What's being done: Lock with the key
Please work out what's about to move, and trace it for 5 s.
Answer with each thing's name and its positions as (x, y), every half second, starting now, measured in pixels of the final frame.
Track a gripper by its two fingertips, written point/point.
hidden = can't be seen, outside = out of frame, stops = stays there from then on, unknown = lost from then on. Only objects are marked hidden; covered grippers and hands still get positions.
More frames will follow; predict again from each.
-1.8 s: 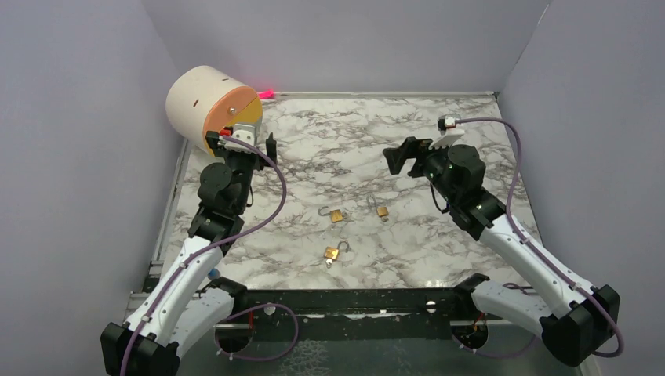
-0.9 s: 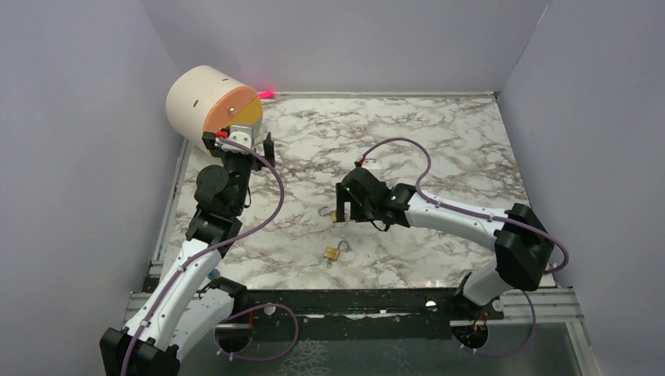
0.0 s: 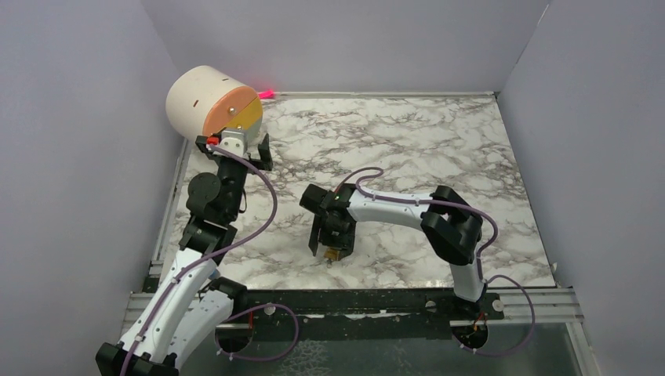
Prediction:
brass padlock: (335, 251) (335, 251) (334, 252) (333, 250) (329, 235) (328, 216) (337, 206) (346, 219) (345, 218) (344, 217) (342, 209)
small silver key: (328, 262) (328, 262) (327, 261) (327, 258) (328, 243) (331, 226) (342, 222) (353, 238) (352, 236) (350, 235) (345, 226)
robot's left gripper: (229, 127)/(267, 133) (227, 126)/(266, 132) (226, 126)/(265, 132) (226, 126)/(265, 132) (229, 126)/(267, 132) (234, 130)/(270, 136) (306, 126)/(317, 155) (339, 167)/(329, 201) (342, 186)/(332, 208) (338, 202)/(337, 204) (337, 203)/(337, 203)
robot's right gripper: (316, 252)/(339, 257) (327, 254)/(346, 259) (324, 249)/(344, 253) (325, 249)/(341, 253) (324, 249)/(335, 248) (322, 213)/(327, 207) (347, 216)/(342, 207) (350, 225)/(344, 217) (348, 223)/(342, 216) stops

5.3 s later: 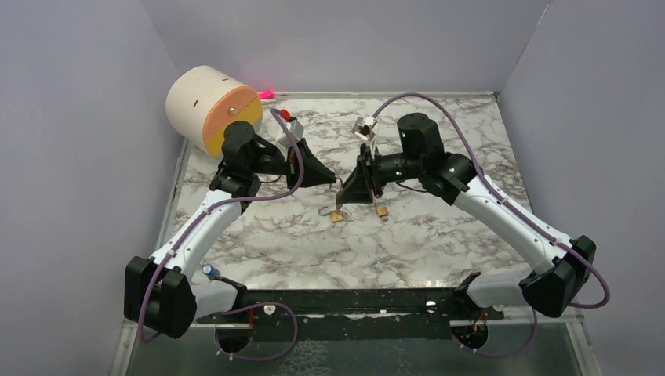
brass padlock: (339, 195) (353, 187) (333, 150) (330, 140) (334, 137) (329, 139) (326, 139) (325, 169) (333, 186) (335, 191) (334, 192)
small silver key: (339, 212) (348, 198) (333, 162) (333, 153) (337, 150) (331, 151) (328, 150) (333, 181) (341, 198) stops
robot's left gripper: (337, 181)/(337, 181) (346, 177)/(346, 177) (333, 141)/(333, 141) (324, 130)/(324, 130) (327, 128)/(327, 128) (327, 128)/(327, 128) (328, 129)/(328, 129) (309, 129)/(316, 135) (320, 142)/(323, 170) (328, 152)/(330, 170) (333, 170)/(333, 184)
robot's right gripper: (338, 195)/(341, 188) (352, 155)/(353, 155) (367, 163)/(387, 153) (339, 172)/(353, 159) (329, 155)/(341, 142) (327, 141)/(332, 136) (326, 139)/(328, 137) (326, 172)/(327, 169) (338, 184)/(339, 181) (339, 190)/(339, 187) (338, 191)/(338, 188)

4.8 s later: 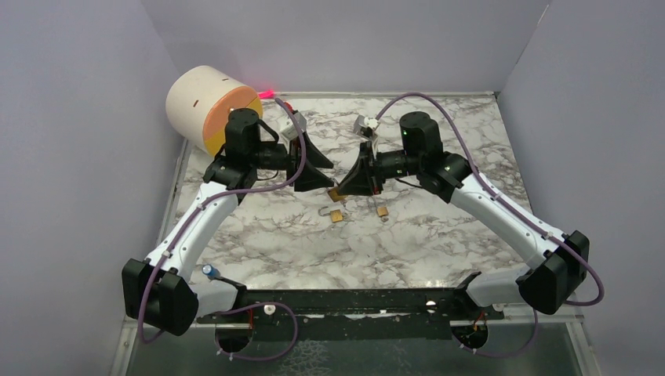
brass padlock: (334, 192) (335, 191) (336, 172) (335, 148) (332, 136) (331, 137) (334, 139) (335, 140) (333, 144) (328, 148) (331, 161)
small silver key: (342, 203) (342, 203) (343, 183) (345, 157) (345, 145) (345, 145) (347, 147) hidden hidden hidden hidden
robot's left gripper: (334, 166)/(334, 182) (333, 179)/(333, 179) (331, 169)/(331, 169) (325, 143)/(325, 143) (321, 132)/(321, 132) (320, 134)/(320, 134) (323, 136)/(323, 136) (324, 137)/(324, 137) (325, 143)/(325, 143) (323, 140)/(325, 149) (326, 155)/(326, 168)
robot's right gripper: (338, 191)/(338, 188) (338, 191)/(338, 188) (340, 184)/(343, 175) (349, 169)/(364, 149) (341, 158)/(350, 136) (340, 153)/(346, 130) (337, 151)/(341, 133) (337, 148)/(338, 142) (333, 148)/(334, 143) (327, 145)/(327, 141) (335, 162)/(335, 159)

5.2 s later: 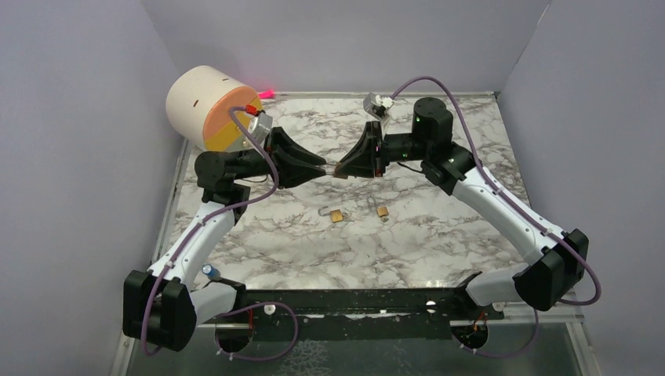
robot's left gripper: (326, 161)/(325, 169) (325, 162)/(325, 178) (324, 162)/(324, 176) (329, 173)/(328, 177) (329, 175)/(329, 175) (331, 168)/(331, 168) stops
robot's right gripper: (337, 169)/(337, 166) (339, 174)/(339, 171) (339, 174)/(339, 171) (338, 174)/(338, 171) (337, 175)/(336, 165) (348, 175)/(349, 161) (351, 173)/(350, 156) (349, 175)/(347, 157) (347, 168)/(345, 158) stops

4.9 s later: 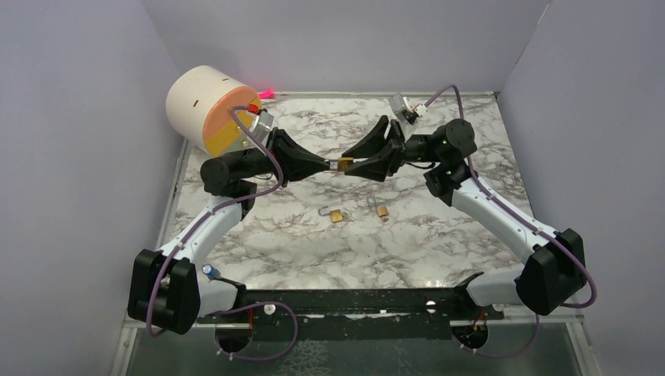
brass padlock: (342, 164) (341, 163) (342, 169) (346, 172) (352, 169) (352, 169) (352, 170) (350, 177) (346, 181) (329, 167) (329, 153)
robot's left gripper: (329, 163)/(329, 163) (329, 163)/(329, 163) (330, 171)/(330, 171) (338, 181)/(338, 181) (345, 179)/(345, 179) (346, 178)/(346, 178) (347, 179)/(347, 179) (346, 184)/(346, 184) (350, 184)/(343, 199) (344, 147)/(343, 173) (341, 143)/(343, 157)
robot's right gripper: (345, 169)/(342, 156) (342, 166)/(340, 161) (345, 170)/(344, 168) (349, 172)/(348, 170) (354, 172)/(353, 169) (354, 173)/(353, 170) (354, 173)/(352, 171) (346, 179)/(344, 177) (345, 183)/(343, 180) (332, 168)/(331, 166) (333, 153)/(333, 151)

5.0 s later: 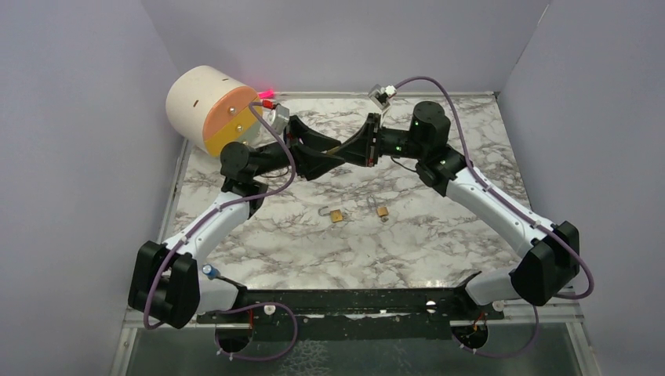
brass padlock: (329, 153) (336, 150) (341, 148) (342, 146) (338, 142) (338, 142) (338, 142) (338, 142) (335, 142) (328, 145) (329, 163)
small silver key: hidden hidden hidden hidden (350, 136) (350, 136) (350, 136) (349, 137) (349, 136) (368, 136) (358, 163)
robot's left gripper: (341, 143)/(344, 157) (327, 141)/(330, 153) (333, 144)/(337, 157) (337, 153)/(337, 153) (332, 148)/(332, 148) (332, 148)/(332, 148) (332, 148)/(332, 148) (332, 148)/(332, 148) (328, 146)/(328, 146) (324, 151)/(324, 151) (331, 170)/(331, 170)
robot's right gripper: (332, 153)/(333, 152) (344, 143)/(344, 142) (341, 146)/(342, 145) (341, 150)/(343, 143) (366, 141)/(371, 129) (358, 144)/(359, 132) (350, 142)/(350, 135) (348, 136)/(348, 135) (354, 133)/(354, 132) (372, 129)/(372, 129) (363, 158)/(363, 158)

